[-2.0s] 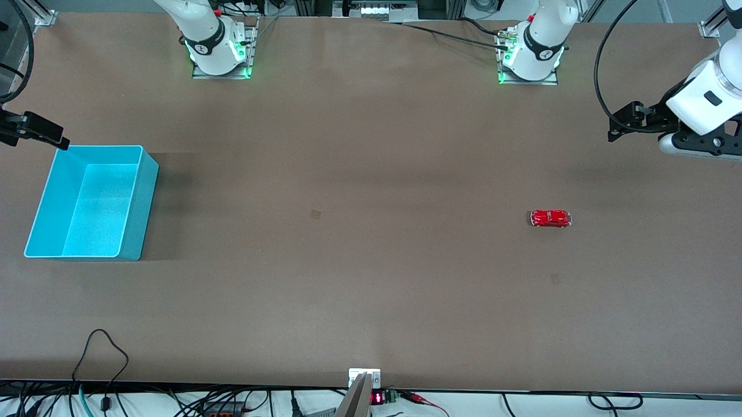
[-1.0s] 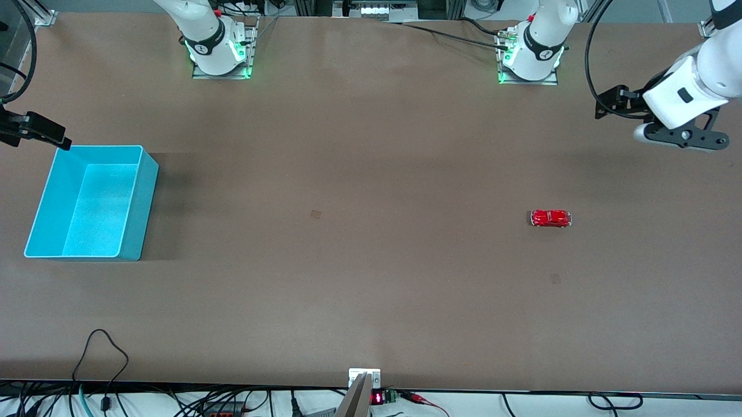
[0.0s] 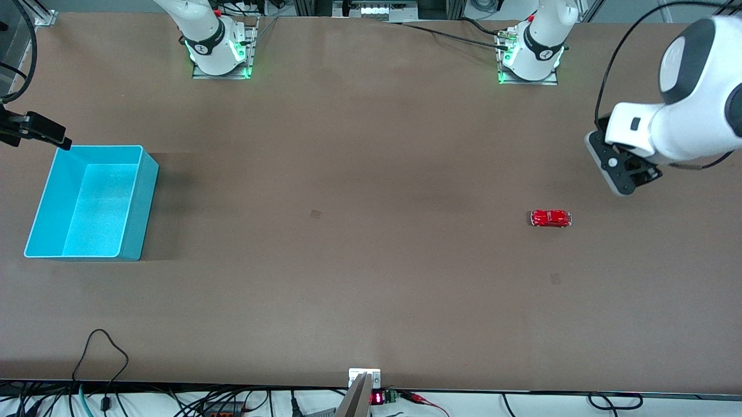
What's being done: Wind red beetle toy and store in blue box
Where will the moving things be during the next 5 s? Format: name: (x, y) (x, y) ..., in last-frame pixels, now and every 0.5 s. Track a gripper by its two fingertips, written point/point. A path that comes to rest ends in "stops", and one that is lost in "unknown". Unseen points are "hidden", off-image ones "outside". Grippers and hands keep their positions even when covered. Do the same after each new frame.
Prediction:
red beetle toy car: (551, 218) (551, 218) (551, 218) (551, 218) (551, 218) (561, 218) (588, 220) (572, 221) (507, 218) (384, 215) (285, 212)
robot's left gripper: (597, 139)/(618, 173) (578, 196)/(586, 229) (559, 204)/(564, 233) (551, 206)/(555, 229) (551, 211)/(553, 224) (558, 211)/(560, 224) (592, 213)/(595, 226) (591, 210)/(594, 229) (594, 208)/(599, 238) (615, 192)/(623, 225) (631, 179)/(643, 214)
robot's right gripper: (20, 142)/(67, 146) (23, 143)/(70, 146) (27, 144)/(74, 146) (28, 144)/(75, 146) (28, 144)/(75, 146) (32, 144)/(79, 146) stops

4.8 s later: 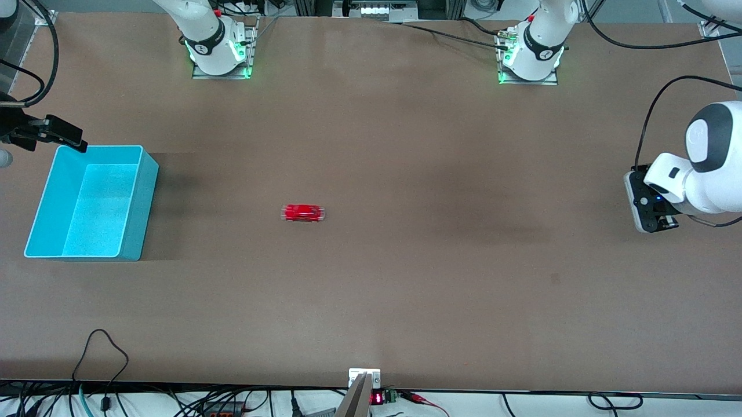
red beetle toy car: (304, 213) (256, 211) (208, 210) (172, 209) (172, 209) (172, 209) (172, 209) (172, 209) (172, 208) (169, 204) (161, 198)
robot's left gripper: (628, 182)/(637, 217) (635, 166)/(653, 201) (638, 145)/(672, 175) (620, 147)/(661, 166) (618, 162)/(664, 162) (622, 154)/(667, 153) (619, 150)/(665, 151) (616, 150)/(662, 150) (612, 147)/(658, 148) stops
robot's right gripper: (36, 147)/(83, 148) (36, 147)/(83, 148) (57, 155)/(102, 155) (95, 156)/(137, 153) (127, 170)/(159, 151) (146, 187)/(161, 157) (163, 203)/(171, 173) (164, 214)/(168, 185) (169, 216)/(172, 190) (171, 212)/(173, 199) (166, 208)/(174, 196)

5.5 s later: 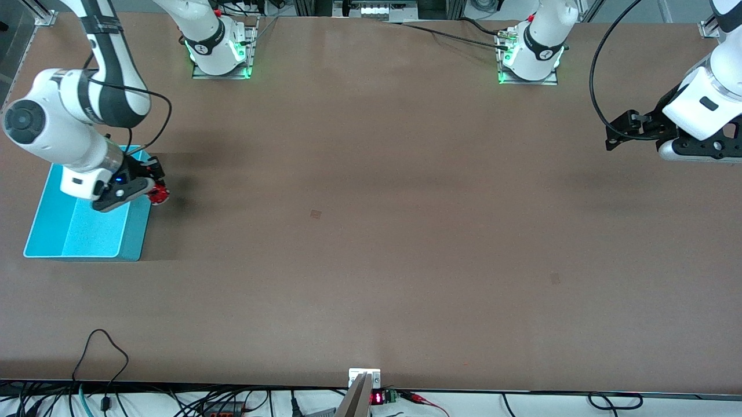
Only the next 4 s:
red beetle toy car: (153, 191) (138, 189) (122, 187) (113, 185) stops
robot's right gripper: (146, 191)/(161, 183) (99, 184)/(115, 183) (95, 188)/(110, 188) (107, 187)/(121, 187) (97, 187)/(127, 187) (57, 190)/(92, 188) (30, 176)/(73, 170) (40, 143)/(86, 140) (41, 143)/(87, 141)

